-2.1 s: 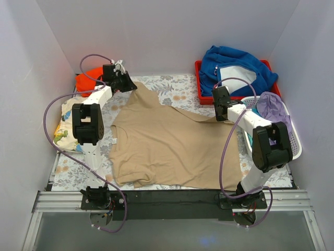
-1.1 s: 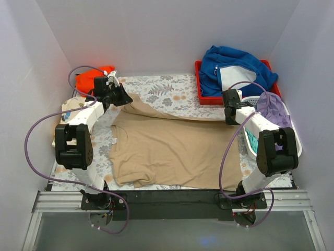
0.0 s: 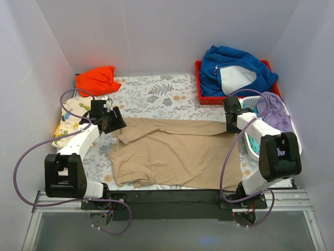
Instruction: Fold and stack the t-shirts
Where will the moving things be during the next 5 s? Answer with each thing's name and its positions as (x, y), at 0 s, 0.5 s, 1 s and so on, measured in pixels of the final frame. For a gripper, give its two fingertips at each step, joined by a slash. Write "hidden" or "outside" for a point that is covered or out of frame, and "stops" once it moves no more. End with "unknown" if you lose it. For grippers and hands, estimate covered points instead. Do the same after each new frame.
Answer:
robot's left gripper: (117, 128)/(126, 125) (129, 122)/(136, 119) (126, 128)/(132, 124) (123, 130)/(130, 126) (123, 130)/(130, 126) (121, 130)/(128, 126) (129, 120)/(135, 117) (135, 127)/(141, 123) (131, 123)/(137, 120) (129, 119)/(136, 116) (127, 120)/(137, 115)
robot's right gripper: (235, 132)/(237, 132) (229, 127)/(230, 127) (226, 120)/(227, 120) (225, 121)/(226, 121) (223, 132)/(223, 132) (221, 131)/(222, 131) (189, 121)/(191, 121) (169, 121)/(171, 120) (152, 125)/(155, 124) (149, 128)/(152, 126) (148, 126)/(152, 124)

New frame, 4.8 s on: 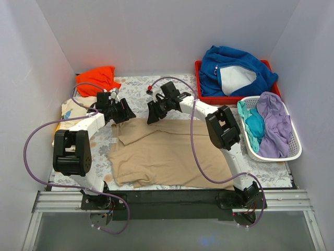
robot's right gripper: (147, 123)/(151, 121) (149, 125)/(151, 124) (153, 127)/(153, 127) (151, 145)/(151, 145) (150, 130)/(155, 126) (152, 127)/(157, 123) (151, 126)/(155, 123) (152, 127)/(153, 127) (154, 130)/(154, 130) (151, 140)/(151, 140) (157, 150)/(160, 146)

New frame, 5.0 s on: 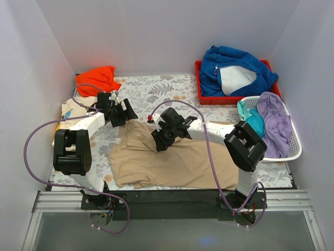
robot's left gripper: (126, 123)/(138, 117) (137, 118)/(147, 113) (142, 130)/(152, 125) (142, 135)/(152, 131) (143, 143)/(154, 139) (138, 154)/(149, 149) (130, 138)/(144, 132) (122, 131)/(137, 125) stops
robot's right gripper: (157, 150)/(160, 146) (152, 130)/(157, 126) (151, 134)/(156, 130) (151, 137)/(155, 133) (152, 135)/(157, 131) (152, 139)/(157, 135) (150, 138)/(154, 133) (150, 143)/(155, 138) (147, 145)/(151, 139) (155, 148)/(161, 142) (153, 148)/(157, 144)

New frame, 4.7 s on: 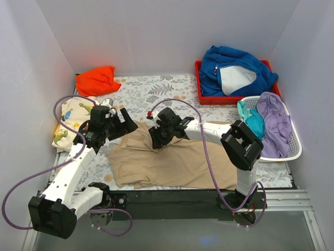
robot's left gripper: (123, 132)/(137, 126) (123, 132)/(138, 126) (124, 133)/(138, 126) (133, 134)/(146, 128) (134, 141)/(147, 137) (133, 140)/(145, 138) (137, 141)/(144, 140) (140, 144)/(141, 144) (142, 140)/(143, 140) (123, 159)/(139, 155) (137, 146)/(151, 141)
robot's right gripper: (153, 148)/(158, 144) (153, 148)/(153, 148) (150, 167)/(153, 162) (159, 153)/(166, 147) (169, 135)/(178, 130) (170, 138)/(178, 133) (169, 139)/(177, 135) (168, 140)/(176, 135) (168, 142)/(176, 137) (169, 144)/(176, 139) (172, 141)/(180, 137)

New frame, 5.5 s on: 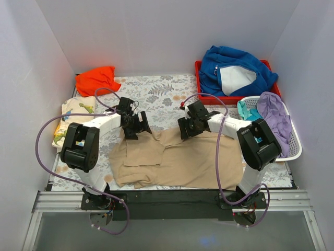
tan t-shirt: (176, 157) (175, 156) (174, 154) (173, 152) (171, 142) (170, 138) stops
robot's left gripper: (137, 138)/(151, 132) (128, 132)/(141, 124) (128, 126)/(140, 119) (130, 127)/(142, 120) (131, 114)/(143, 107) (123, 105)/(136, 98) (110, 133)/(125, 122) (123, 157)/(137, 146) (131, 168)/(145, 159) (134, 166)/(137, 164) (131, 165)/(140, 158)
robot's right gripper: (182, 138)/(191, 135) (182, 136)/(191, 133) (183, 132)/(192, 129) (183, 131)/(192, 128) (179, 118)/(187, 115) (175, 115)/(184, 110) (160, 153)/(167, 145) (166, 144)/(175, 136) (171, 148)/(180, 139) stops

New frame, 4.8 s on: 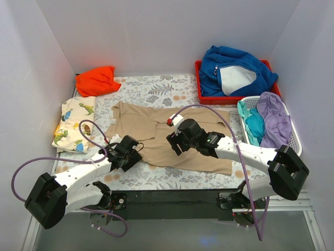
robot's left gripper: (132, 165)/(139, 159) (131, 163)/(137, 158) (134, 159)/(135, 159) (137, 161)/(138, 160) (131, 168)/(138, 162) (125, 168)/(131, 162) (126, 161)/(131, 156) (129, 159)/(130, 158) (131, 161)/(132, 161) (129, 154)/(130, 154) (130, 154)/(131, 153)

